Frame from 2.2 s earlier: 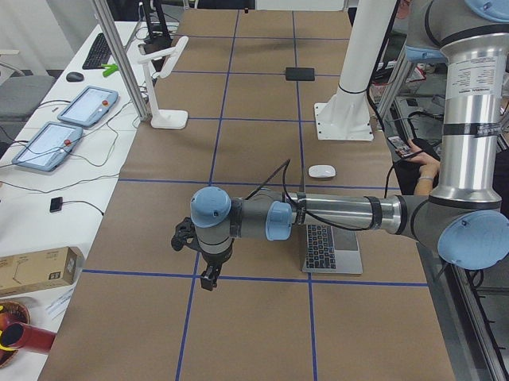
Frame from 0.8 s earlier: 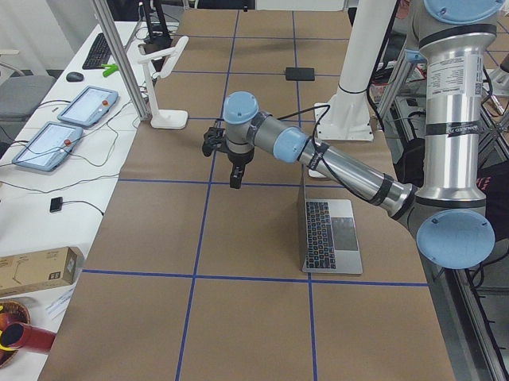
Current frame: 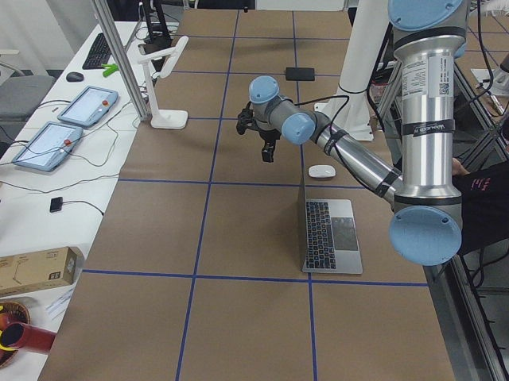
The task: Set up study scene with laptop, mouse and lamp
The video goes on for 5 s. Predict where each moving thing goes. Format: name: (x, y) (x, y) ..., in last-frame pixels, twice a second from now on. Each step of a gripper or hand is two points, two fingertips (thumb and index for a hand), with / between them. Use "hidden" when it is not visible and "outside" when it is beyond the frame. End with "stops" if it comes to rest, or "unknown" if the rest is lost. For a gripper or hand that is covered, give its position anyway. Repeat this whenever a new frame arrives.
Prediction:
robot's left gripper: (270, 161)/(277, 141) (274, 166)/(288, 148) (278, 168)/(293, 151) (290, 171)/(304, 152) (292, 169)/(307, 151) (294, 173)/(310, 156) (297, 175)/(314, 159) (297, 175)/(315, 161) (299, 179)/(318, 165) (297, 182)/(315, 172) (295, 184)/(312, 177)

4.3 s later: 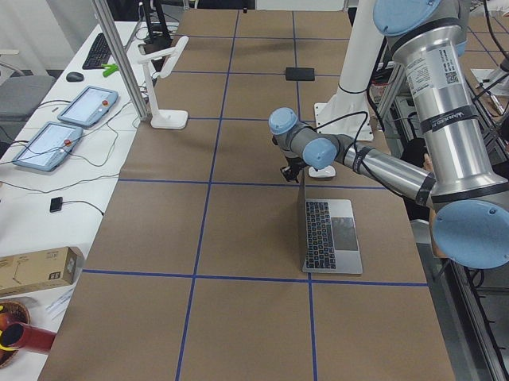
grey laptop: (330, 234) (330, 234) (330, 234) (330, 234) (327, 230) (323, 226) (306, 217) (279, 203) (262, 183) (246, 164) (242, 156)
hand on the left: (430, 160)/(425, 154) (433, 161)/(428, 154) (437, 161)/(430, 153) (440, 161)/(432, 153) (440, 162)/(432, 154) (441, 163)/(433, 155) outside outside outside (441, 163)/(433, 156) (441, 163)/(433, 156)
robot's left gripper: (298, 181)/(316, 170) (296, 183)/(314, 175) (294, 186)/(309, 181) (295, 187)/(305, 185) (299, 187)/(300, 187) (295, 183)/(296, 183) (285, 177)/(286, 177) (258, 157)/(259, 158) (239, 127)/(240, 127) (229, 112)/(230, 112) (225, 105)/(226, 105)

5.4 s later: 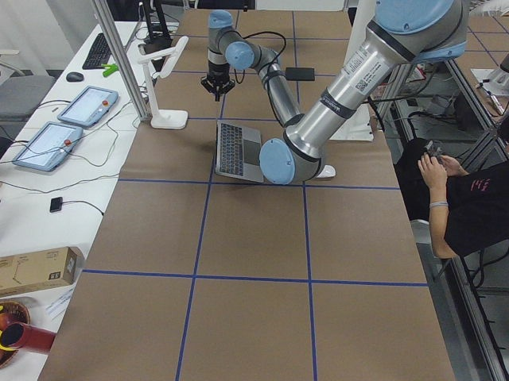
grey laptop: (239, 148) (234, 146) (228, 143) (222, 140) stops
robot's left gripper: (217, 101)/(218, 101) (213, 105)/(214, 105) (209, 98)/(211, 98) (205, 96)/(206, 96) (206, 98)/(208, 98) (206, 99)/(208, 99) (204, 99)/(211, 100) (203, 91)/(218, 93) (211, 106)/(228, 106) (222, 126)/(241, 119) (223, 151)/(238, 139)
robot's right gripper: (245, 11)/(243, 4) (250, 11)/(249, 5) (250, 11)/(250, 5) (250, 12)/(250, 5) (250, 12)/(250, 6) (250, 11)/(250, 5) (250, 12)/(250, 6) (250, 12)/(250, 6) (261, 20)/(261, 17) (271, 39)/(270, 34) (279, 58)/(279, 53)

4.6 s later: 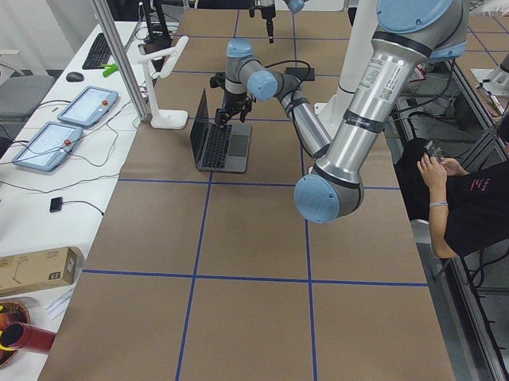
black mouse pad: (300, 74) (300, 74) (300, 74) (300, 74) (300, 74) (300, 74) (300, 74) (300, 74) (294, 71) (286, 68) (278, 64)
robot's left gripper: (224, 133)/(241, 124) (223, 154)/(238, 141) (224, 156)/(239, 144) (224, 157)/(239, 144) (224, 161)/(239, 148) (224, 164)/(239, 151) stops
robot's right gripper: (272, 44)/(272, 40) (282, 58)/(282, 54) (290, 61)/(289, 57) (297, 66)/(296, 62) (300, 69)/(299, 64) (301, 69)/(299, 65) (301, 69)/(300, 66) (301, 68)/(300, 67) (301, 68)/(301, 68) (297, 67)/(297, 67) (285, 58)/(285, 58)

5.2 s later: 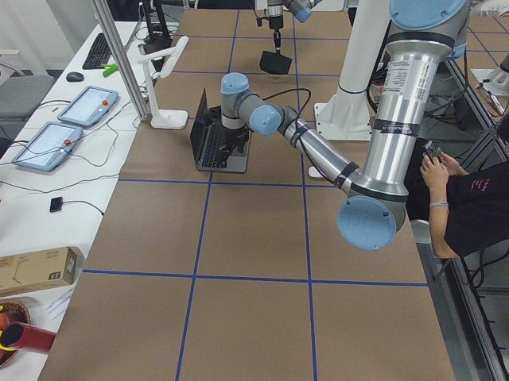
black mouse pad: (275, 63) (255, 67) (235, 71) (226, 75) (226, 85) (227, 101) stops
robot's left gripper: (225, 167)/(240, 154) (225, 169)/(240, 155) (225, 172)/(239, 158) (225, 173)/(239, 159) (226, 173)/(238, 158) (233, 164)/(241, 148) (271, 162)/(273, 145) (300, 173)/(299, 157) (313, 175)/(312, 159) (318, 175)/(318, 160) (320, 176)/(320, 161)
robot's right gripper: (278, 55)/(278, 55) (255, 52)/(255, 52) (235, 61)/(235, 61) (226, 67)/(226, 67) (227, 69)/(226, 67) (224, 62)/(223, 55) (230, 45)/(227, 39) (232, 42)/(228, 36) (233, 43)/(230, 36) stops

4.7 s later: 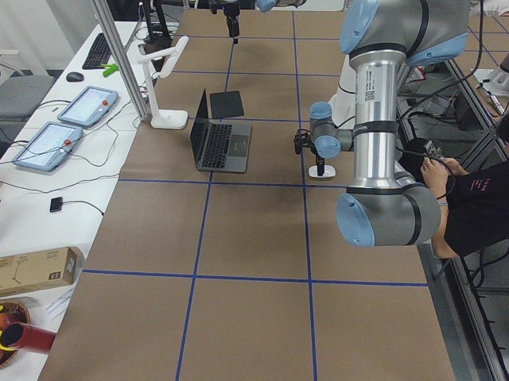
white computer mouse: (322, 171) (322, 171) (322, 171) (322, 171) (322, 171) (320, 169) (314, 163) (305, 155) (280, 137) (255, 119) (242, 109)
robot's left gripper: (320, 175)/(320, 160) (320, 177)/(320, 163) (320, 177)/(320, 164) (320, 177)/(320, 165) (320, 177)/(320, 166) (320, 176)/(320, 166) (320, 170)/(320, 160) (304, 161)/(304, 150) (276, 136)/(278, 125) (251, 124)/(254, 115) (236, 110)/(238, 101)

